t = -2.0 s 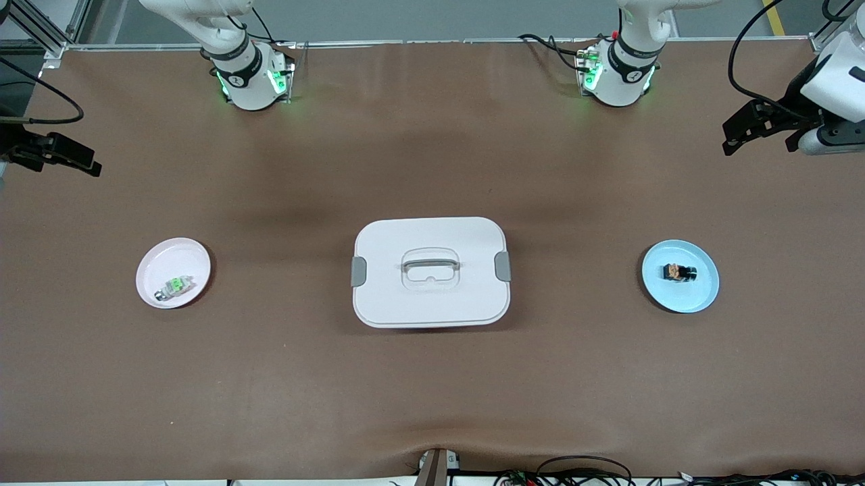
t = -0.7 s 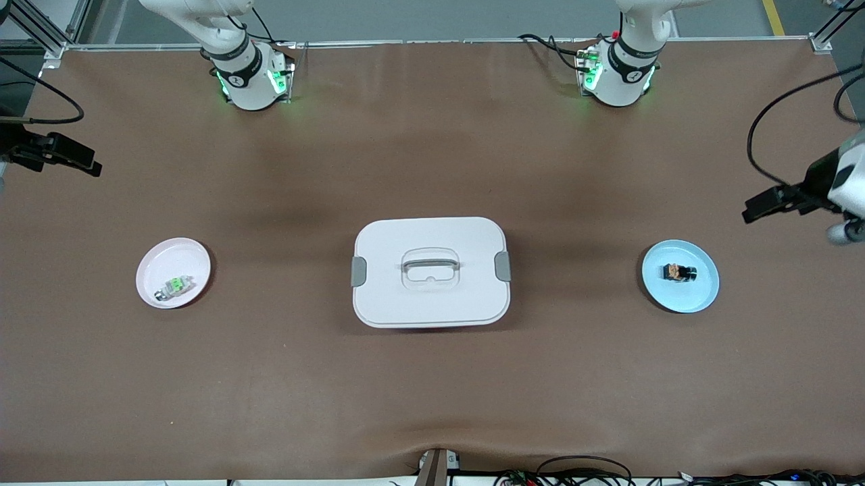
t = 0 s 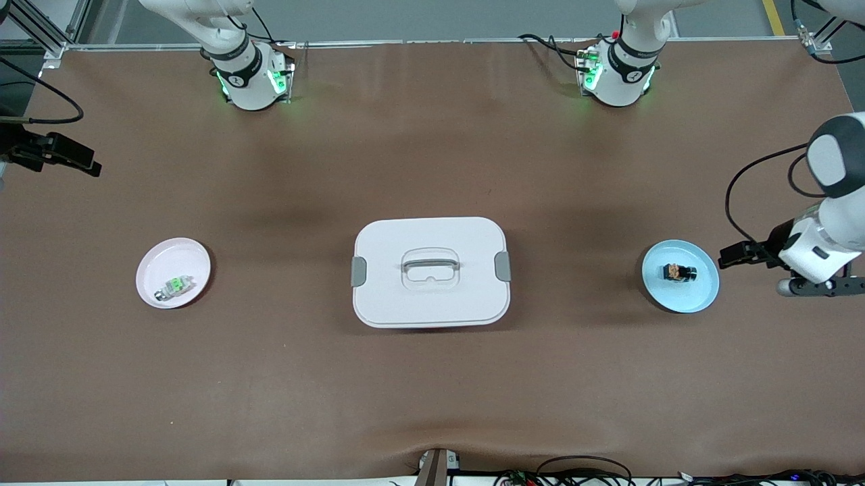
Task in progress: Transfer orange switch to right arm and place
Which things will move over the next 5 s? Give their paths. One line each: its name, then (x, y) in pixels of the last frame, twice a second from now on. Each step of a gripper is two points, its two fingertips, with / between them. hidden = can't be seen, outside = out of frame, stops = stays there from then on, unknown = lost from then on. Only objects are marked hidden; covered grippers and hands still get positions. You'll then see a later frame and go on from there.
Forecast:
orange and black switch: (680, 273) (680, 273) (680, 273) (680, 273) (680, 273) (680, 273) (680, 273) (680, 273) (690, 270) (659, 264) (594, 258)
robot's left gripper: (722, 265)/(766, 264) (691, 280)/(731, 280) (676, 276)/(713, 278) (672, 276)/(710, 279) (665, 276)/(701, 280) (662, 275)/(698, 278) (661, 274)/(694, 277) (665, 275)/(691, 277) (682, 274)/(712, 277) (649, 268)/(679, 266) (583, 264)/(607, 252)
robot's right gripper: (44, 166)/(97, 171) (44, 167)/(97, 171) (45, 167)/(98, 172) (50, 169)/(104, 172) (90, 170)/(144, 172) (159, 181)/(204, 182) (204, 188)/(241, 188) (248, 182)/(282, 178) (265, 196)/(296, 192) (279, 209)/(305, 197) (289, 205)/(313, 195)

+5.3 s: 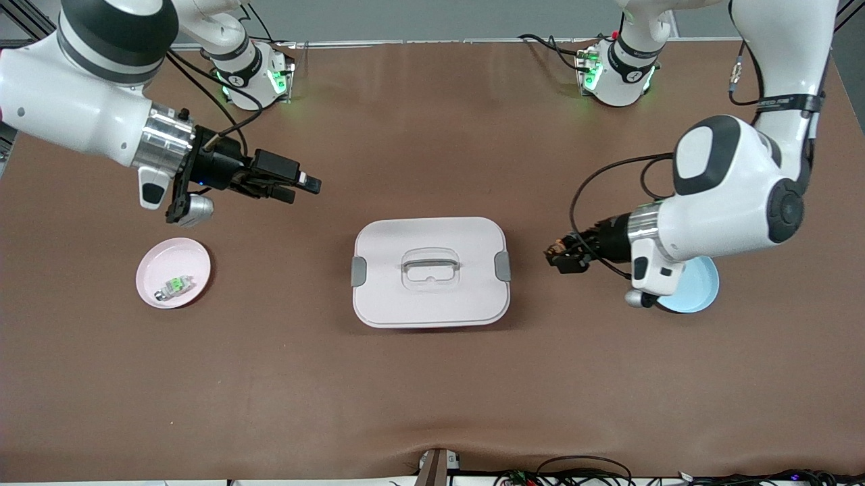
orange and black switch: (558, 254) (487, 239) (450, 227) (431, 223) (427, 223) stops
robot's left gripper: (549, 260)/(571, 241) (482, 245)/(501, 220) (443, 236)/(459, 207) (423, 233)/(438, 204) (417, 230)/(432, 202) (414, 234)/(428, 204) (414, 235)/(427, 205) (414, 235)/(427, 206) (418, 240)/(431, 210) (415, 242)/(432, 204) (425, 247)/(444, 208)
robot's right gripper: (296, 197)/(321, 188) (325, 175)/(353, 165) (365, 178)/(396, 168) (380, 206)/(411, 202) (393, 221)/(423, 218) (408, 215)/(438, 213) (412, 220)/(433, 220) (417, 224)/(433, 224) (423, 232)/(434, 231) stops

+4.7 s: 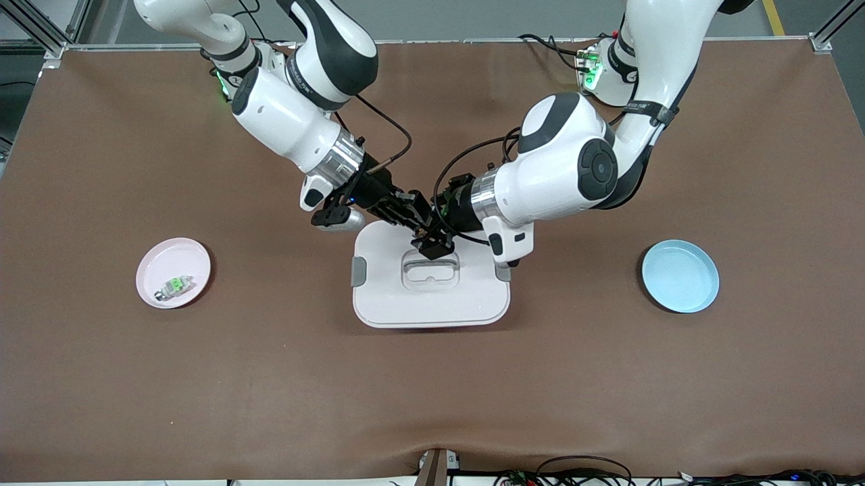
orange and black switch: (423, 224) (423, 219) (352, 209) (226, 235) (150, 250) (126, 263) (116, 265) (130, 257) (137, 252) (144, 255) (158, 258)
robot's left gripper: (415, 243)/(432, 203) (442, 255)/(459, 215) (510, 272)/(531, 233) (600, 286)/(628, 250) (672, 296)/(705, 267) (721, 277)/(760, 253) (756, 253)/(805, 237) (780, 225)/(834, 214) (764, 191)/(818, 183) (759, 186)/(813, 179) (742, 182)/(797, 179)
robot's right gripper: (425, 232)/(436, 232) (422, 217)/(433, 216) (353, 207)/(368, 203) (216, 240)/(231, 230) (140, 254)/(154, 241) (115, 272)/(127, 257) (107, 273)/(117, 258) (120, 266)/(128, 252) (131, 258)/(137, 244) (138, 262)/(145, 249) (156, 266)/(161, 254)

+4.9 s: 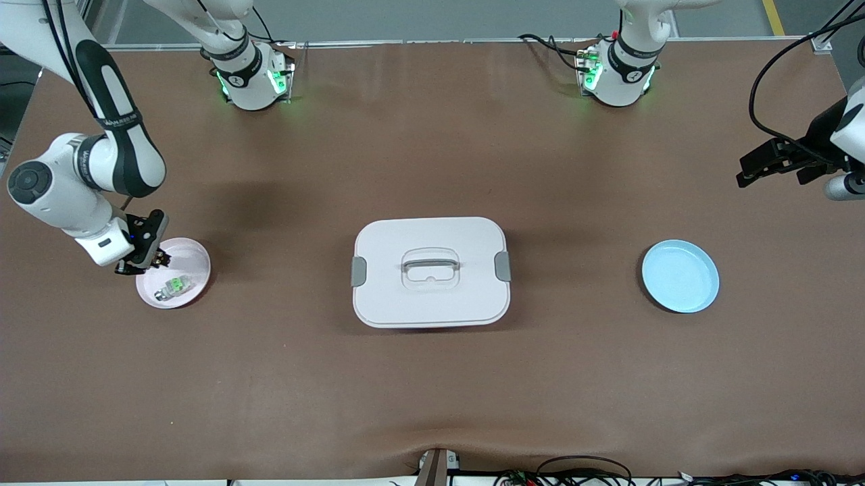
robot's right gripper: (153, 266)/(158, 254) (162, 268)/(167, 256) (166, 269)/(171, 257) (168, 268)/(173, 256) (164, 270)/(171, 252) (155, 277)/(169, 244) (125, 277)/(144, 242) (93, 285)/(126, 251) (55, 270)/(105, 246) (69, 245)/(121, 242) (34, 215)/(92, 218)

